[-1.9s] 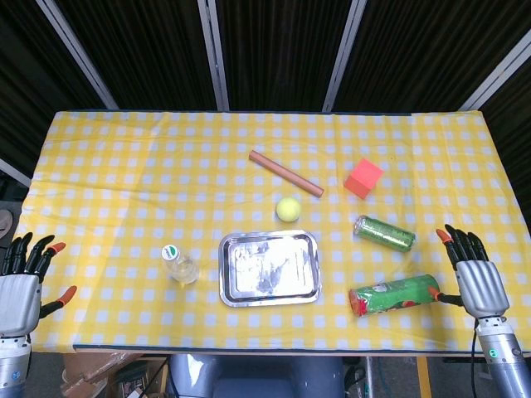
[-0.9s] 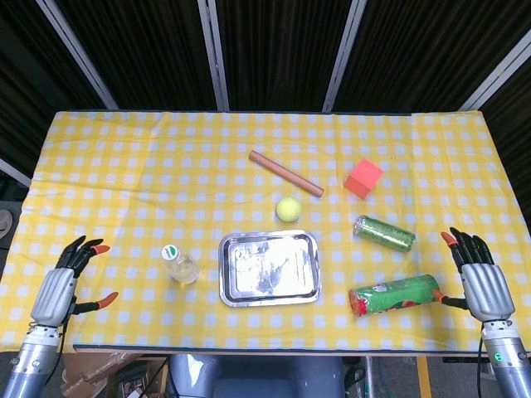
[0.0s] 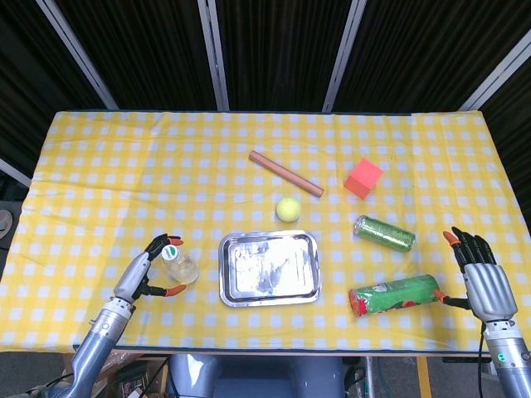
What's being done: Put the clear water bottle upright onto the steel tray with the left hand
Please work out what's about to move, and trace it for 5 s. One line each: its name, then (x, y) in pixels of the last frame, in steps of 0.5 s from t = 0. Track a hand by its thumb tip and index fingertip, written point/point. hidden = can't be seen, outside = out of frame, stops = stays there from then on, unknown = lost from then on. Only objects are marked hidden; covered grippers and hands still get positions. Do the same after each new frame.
clear water bottle: (180, 265) (180, 265) (177, 263) (186, 260) (215, 249) (233, 239) (230, 228) (217, 221) (191, 230) (206, 227) (225, 220)
left robot hand: (185, 286)/(183, 242) (193, 276)/(193, 247) (190, 274)/(189, 252) (200, 273)/(202, 251) (228, 263)/(229, 240) (246, 255)/(247, 231) (246, 245)/(248, 218) (234, 239)/(235, 210) (206, 248)/(207, 223) (222, 245)/(224, 219) (244, 240)/(248, 209)

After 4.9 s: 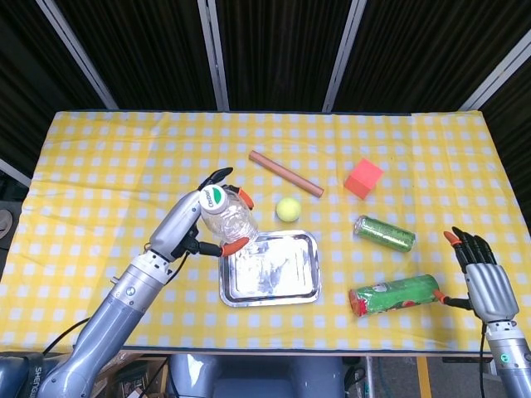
clear water bottle: (229, 218) (210, 226) (212, 237) (264, 251) (168, 228) (152, 230) (227, 241) (255, 245) (271, 255) (270, 260) (267, 262)
left robot hand: (248, 239)/(252, 207) (227, 245)/(230, 217) (228, 255)/(229, 231) (278, 271)/(279, 244) (186, 243)/(187, 218) (170, 245)/(170, 221) (239, 256)/(241, 234) (265, 259)/(268, 238) (277, 269)/(277, 246) (283, 269)/(280, 245) (273, 278)/(272, 243)

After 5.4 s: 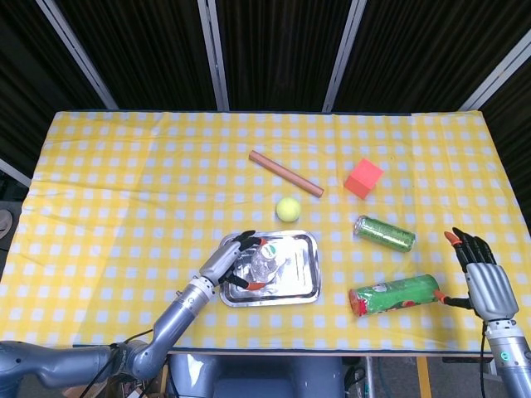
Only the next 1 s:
left robot hand: (265, 284)/(265, 242) (175, 265)/(173, 227) (84, 269)/(75, 235)

